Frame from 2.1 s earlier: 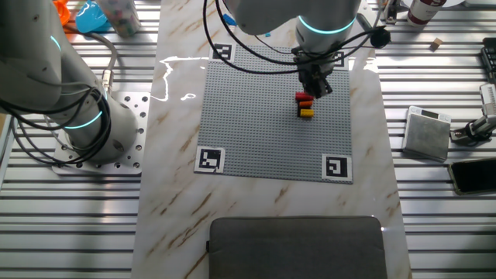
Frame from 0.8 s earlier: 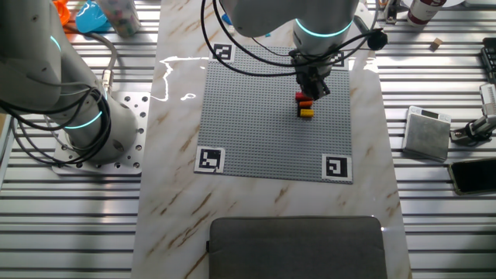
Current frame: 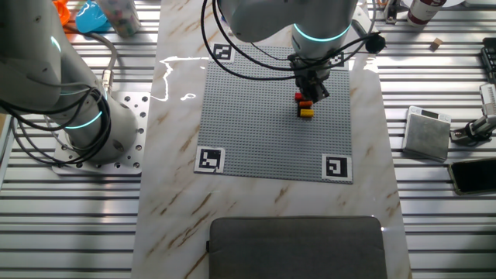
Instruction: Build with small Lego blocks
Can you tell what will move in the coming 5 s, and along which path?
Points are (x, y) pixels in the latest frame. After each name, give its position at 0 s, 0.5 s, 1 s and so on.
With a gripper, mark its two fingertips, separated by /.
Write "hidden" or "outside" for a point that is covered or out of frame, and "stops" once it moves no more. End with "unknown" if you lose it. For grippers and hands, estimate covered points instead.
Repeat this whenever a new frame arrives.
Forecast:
gripper: (305, 96)/(305, 96) (305, 95)/(305, 95) (305, 96)/(305, 96) (306, 99)/(306, 99) (308, 99)/(308, 99) (309, 98)/(311, 102) (309, 98)/(312, 104) (311, 100)/(314, 106) (311, 99)/(315, 105) (308, 96)/(311, 102) (309, 98)/(309, 98)

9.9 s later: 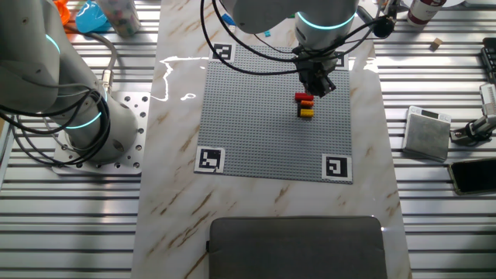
gripper: (310, 92)/(310, 92) (311, 97)/(311, 97) (309, 100)/(309, 100) (308, 97)/(308, 97) (308, 94)/(308, 94) (309, 94)/(309, 94) (310, 97)/(310, 97) (308, 88)/(308, 88) (320, 83)/(320, 83) (323, 69)/(323, 69) (321, 65)/(321, 65)

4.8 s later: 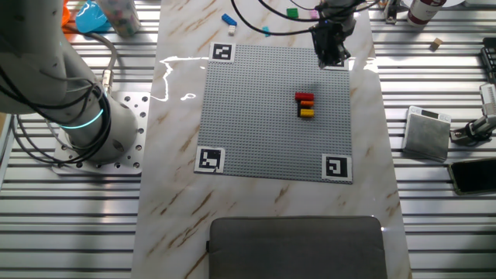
gripper: (322, 66)/(322, 66) (322, 66)/(322, 66) (322, 66)/(322, 66) (314, 43)/(318, 46) (308, 22)/(317, 31) (313, 36)/(319, 42) (311, 53)/(318, 60) (310, 56)/(315, 61) (309, 55)/(317, 62) (310, 56)/(316, 61) (309, 42)/(315, 49)

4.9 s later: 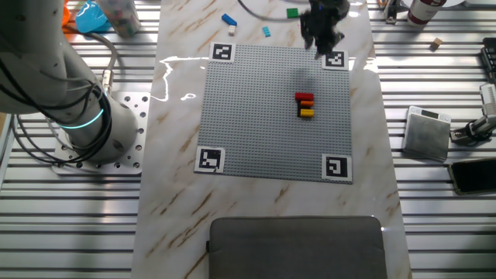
gripper: (310, 49)/(315, 54) (307, 22)/(314, 31) (307, 14)/(313, 23) (308, 16)/(312, 21) (299, 7)/(306, 17) outside/(305, 20) outside/(301, 20) outside/(301, 20) stops

